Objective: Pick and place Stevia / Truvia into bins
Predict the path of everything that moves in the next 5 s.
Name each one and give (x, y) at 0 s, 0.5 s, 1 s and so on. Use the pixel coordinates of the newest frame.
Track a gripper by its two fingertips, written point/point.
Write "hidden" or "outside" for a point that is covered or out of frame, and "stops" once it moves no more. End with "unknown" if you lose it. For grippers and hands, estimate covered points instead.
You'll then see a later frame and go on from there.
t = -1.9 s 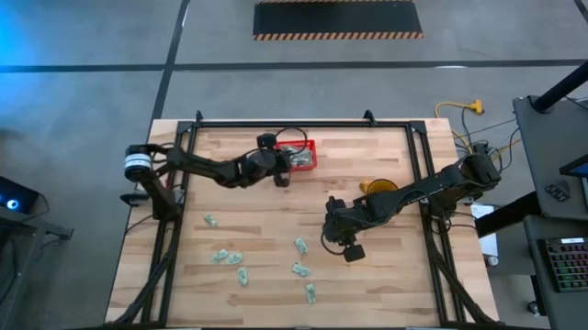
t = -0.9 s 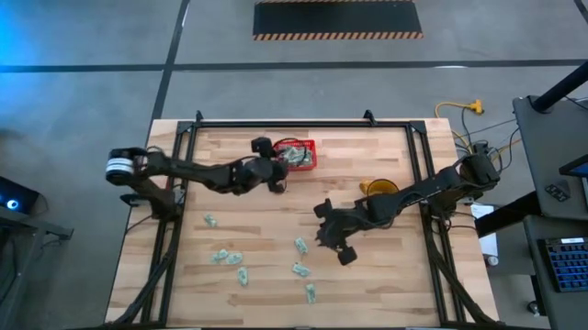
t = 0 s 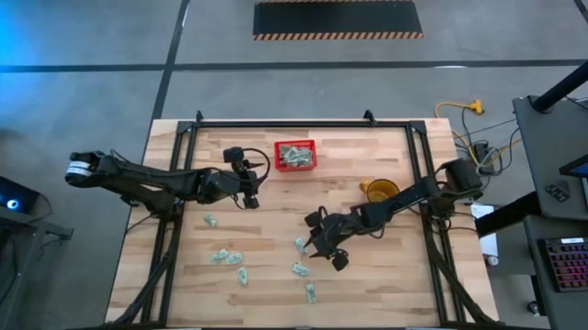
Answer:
green sweetener packet: (300, 246) (300, 246) (300, 246) hidden (306, 236) (302, 214) (297, 177) (293, 155) stops
robot's left gripper: (263, 163)/(266, 173) (262, 164)/(266, 174) (263, 165)/(266, 175) (263, 165)/(266, 175) (263, 165)/(266, 175) (263, 165)/(266, 175) (263, 165)/(266, 175) (263, 165)/(266, 175) (257, 182)/(259, 192) (227, 202)/(230, 211) (215, 213)/(217, 222)
robot's right gripper: (309, 256)/(304, 248) (304, 257)/(300, 250) (304, 255)/(302, 251) (304, 252)/(304, 252) (306, 245)/(306, 245) (298, 204)/(298, 204) (296, 164)/(296, 164) (299, 156)/(299, 155) (310, 176)/(310, 170) (329, 229)/(327, 223) (339, 249)/(337, 245)

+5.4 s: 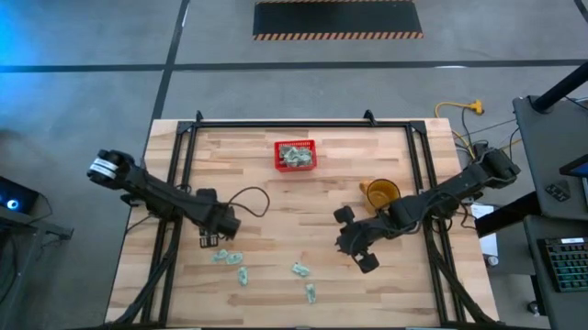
red plastic basket: (295, 155) (295, 155) (295, 155) (295, 155) (295, 155) (295, 155) (295, 155) (295, 155) (295, 155) (295, 155) (281, 161)
green sweetener packet: (295, 156) (295, 156) (295, 156) (295, 156) (295, 156) (295, 156) (295, 156) (295, 156) (295, 156) (295, 156) (281, 162)
green sweetener packet: hidden hidden hidden hidden hidden (289, 152) hidden hidden hidden (288, 154) (276, 164)
robot's left gripper: (211, 216)/(212, 225) (209, 215)/(209, 224) (214, 218)/(214, 225) (226, 220)/(226, 220) (273, 198)/(273, 198) (288, 152)/(288, 152) (284, 136)/(284, 136) (286, 142)/(286, 142) (287, 142)/(287, 142) (279, 147)/(282, 154) (273, 177)/(273, 185)
robot's right gripper: (338, 249)/(336, 246) (338, 250)/(336, 246) (337, 250)/(335, 246) (337, 250)/(335, 246) (337, 250)/(335, 246) (337, 250)/(336, 246) (337, 248)/(335, 244) (336, 246)/(335, 243) (336, 246)/(335, 243) (331, 249)/(330, 245) (321, 265)/(320, 263)

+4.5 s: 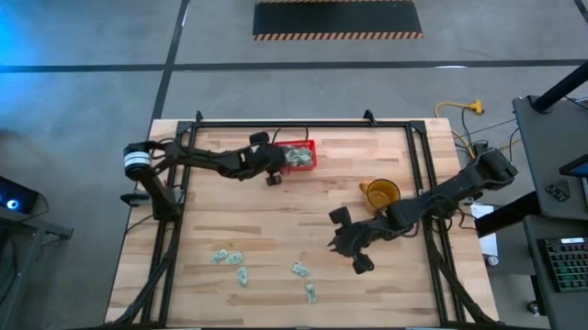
red plastic basket: (295, 155) (280, 162) stops
green sweetener packet: (295, 156) (280, 162) stops
green sweetener packet: (288, 154) (275, 165) stops
green sweetener packet: (300, 270) (300, 270) (300, 270) (300, 270) (299, 270) (300, 261) (301, 246) (296, 220) (289, 192) (282, 163) (280, 158)
robot's left gripper: (278, 150)/(280, 156) (273, 178)/(273, 185) (271, 177)/(272, 185) (271, 177)/(272, 185) (270, 178)/(271, 185) (270, 178)/(271, 186) (269, 178)/(270, 186) (255, 178)/(257, 186) (253, 193)/(255, 200) (253, 197)/(256, 205) (250, 200)/(253, 208)
robot's right gripper: (330, 249)/(329, 246) (321, 267)/(319, 265) (316, 274)/(314, 271) (313, 281)/(309, 276) (308, 277)/(303, 269) (306, 273)/(304, 269) (304, 254)/(304, 254) (289, 192)/(289, 192) (288, 155)/(288, 155) (284, 160)/(284, 159) (285, 168)/(286, 160)

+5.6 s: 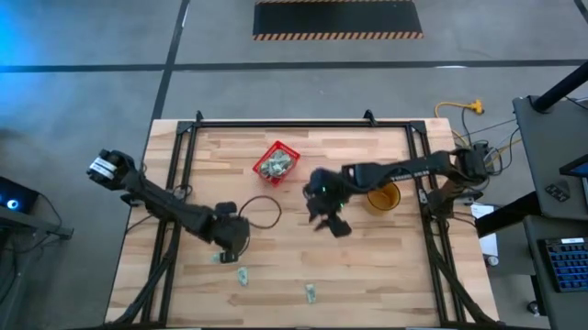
green sweetener packet: hidden hidden hidden hidden hidden hidden (268, 183) (279, 165) stops
robot's left gripper: (241, 232)/(242, 239) (242, 249)/(241, 257) (242, 248)/(241, 256) (239, 260)/(237, 268) (238, 257)/(237, 264) (255, 226)/(255, 227) (274, 181)/(274, 181) (271, 161)/(271, 162) (271, 159)/(273, 166) (274, 161)/(277, 171) (264, 166)/(267, 177)
robot's right gripper: (314, 230)/(310, 222) (328, 260)/(324, 254) (332, 264)/(328, 258) (331, 264)/(327, 258) (330, 265)/(326, 259) (330, 265)/(326, 259) (330, 265)/(325, 259) (329, 270)/(324, 264) (326, 297)/(319, 292) (315, 296)/(309, 291) (309, 287)/(304, 282)

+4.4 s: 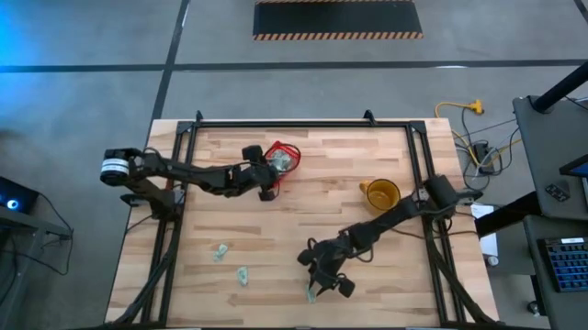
green sweetener packet: (311, 293) (311, 292) (309, 288) (305, 277) (289, 223) (286, 163) (284, 155) stops
robot's left gripper: (273, 160)/(276, 170) (266, 165)/(269, 177) (259, 169)/(263, 181) (260, 170)/(264, 182) (261, 171)/(264, 183) (262, 173)/(265, 185) (261, 174)/(265, 186) (261, 178)/(264, 190) (257, 198)/(258, 209) (256, 213)/(255, 224) (247, 247)/(245, 257)
robot's right gripper: (316, 295)/(310, 290) (310, 291)/(305, 286) (309, 284)/(306, 280) (304, 277)/(304, 277) (290, 224)/(290, 224) (288, 152)/(288, 152) (283, 152)/(283, 152) (282, 154)/(284, 148) (296, 179)/(295, 170) (329, 227)/(325, 218) (346, 250)/(341, 243)

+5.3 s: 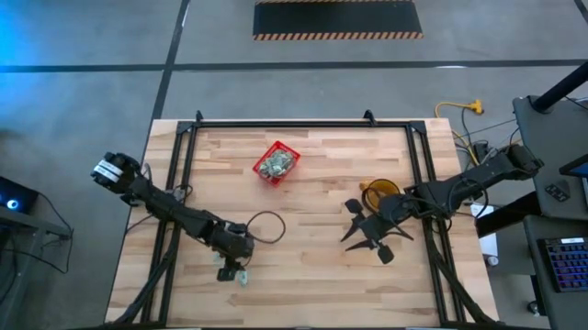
green sweetener packet: (243, 276) (243, 276) (243, 276) (241, 278) (239, 281) hidden hidden hidden hidden hidden (284, 163)
robot's left gripper: (248, 259)/(246, 270) (246, 264)/(244, 275) (248, 266)/(246, 276) (246, 268)/(244, 280) (244, 273)/(242, 285) (245, 277)/(244, 288) (243, 281)/(243, 283) (258, 260)/(258, 260) (275, 201)/(275, 201) (280, 164)/(280, 164) (281, 155)/(281, 155)

